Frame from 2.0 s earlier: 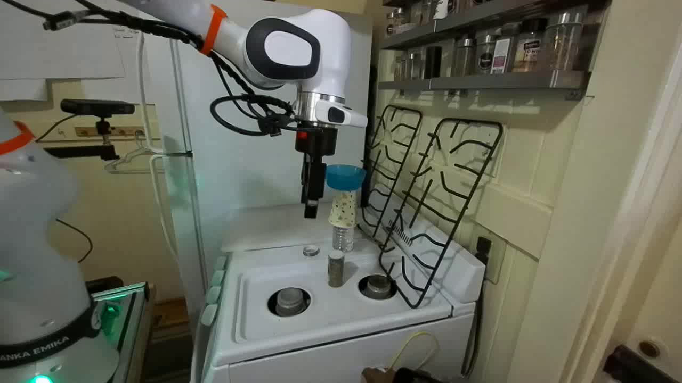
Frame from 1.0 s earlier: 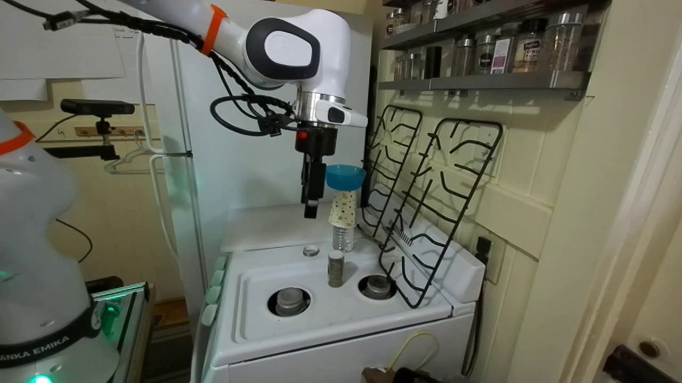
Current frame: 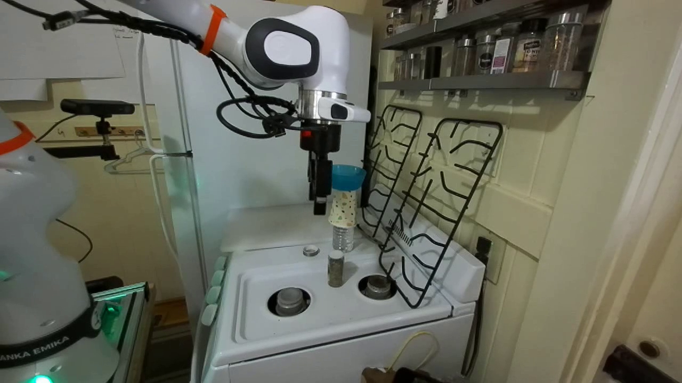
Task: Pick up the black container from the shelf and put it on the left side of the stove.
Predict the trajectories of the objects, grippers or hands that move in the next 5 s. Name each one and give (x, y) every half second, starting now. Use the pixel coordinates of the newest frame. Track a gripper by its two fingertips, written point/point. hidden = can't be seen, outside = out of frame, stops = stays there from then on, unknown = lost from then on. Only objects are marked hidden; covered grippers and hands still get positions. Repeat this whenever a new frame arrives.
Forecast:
gripper: (319, 215)/(313, 202) (359, 164)/(345, 157) (366, 92)/(349, 95) (382, 61)/(363, 68) (409, 19)/(387, 32) (415, 17)/(393, 29) (419, 42)/(398, 46) (420, 57)/(399, 61) (424, 59)/(403, 64) (427, 58)/(406, 64) (428, 66)/(406, 71)

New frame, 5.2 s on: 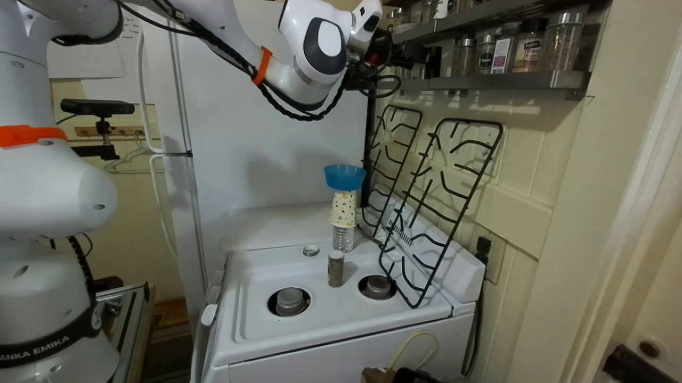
black container: (433, 65) (433, 65) (433, 65) (432, 65) (428, 64) (425, 61) (423, 57) (423, 57) (415, 57) (406, 57) (386, 64)
gripper: (433, 67)/(411, 71) (437, 67)/(416, 71) (443, 70)/(422, 74) (441, 81)/(422, 85) (438, 79)/(428, 81) (435, 74)/(425, 78) (434, 65)/(424, 73) (434, 63)/(425, 73) (426, 60)/(418, 73) (414, 55)/(407, 69) (397, 59)/(389, 72)

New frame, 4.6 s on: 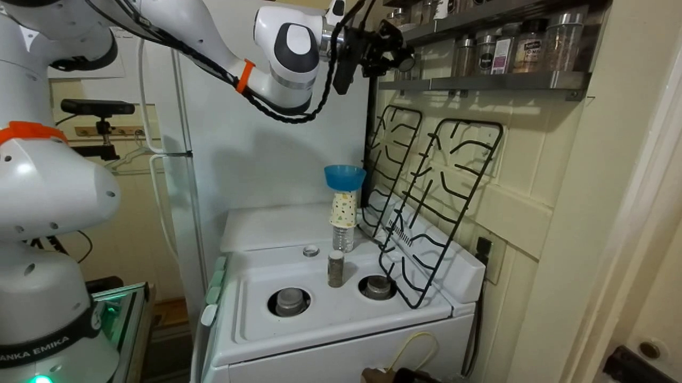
black container: (403, 57) (382, 66) (359, 85) (337, 112) (330, 107) (309, 146) (317, 163) (325, 179) (323, 183) (316, 181) (309, 178)
gripper: (412, 55)/(404, 69) (392, 63)/(383, 75) (369, 92)/(359, 97) (343, 123)/(333, 124) (339, 118)/(329, 118) (311, 157)/(301, 155) (314, 180)/(303, 178) (335, 200)/(324, 201) (328, 189)/(318, 191) (308, 195)/(296, 195) (315, 187)/(304, 186)

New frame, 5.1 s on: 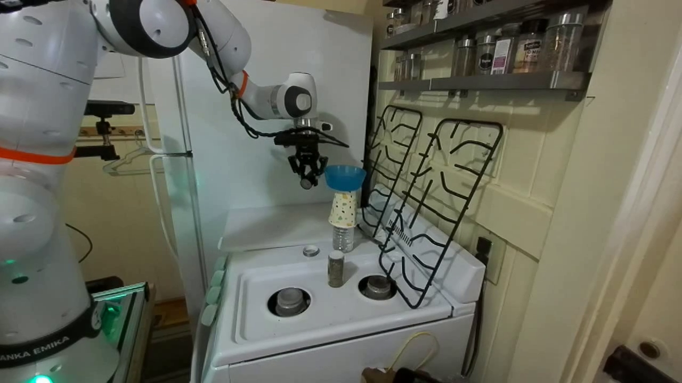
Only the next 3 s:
black container: (308, 178) (303, 180) (299, 182) (295, 198) (291, 212) (288, 217) (285, 222)
gripper: (316, 186)/(305, 185) (315, 183)/(306, 182) (302, 189)/(297, 187) (293, 205)/(291, 200) (289, 222)/(288, 215) (282, 227)/(282, 219) (278, 231)/(279, 214)

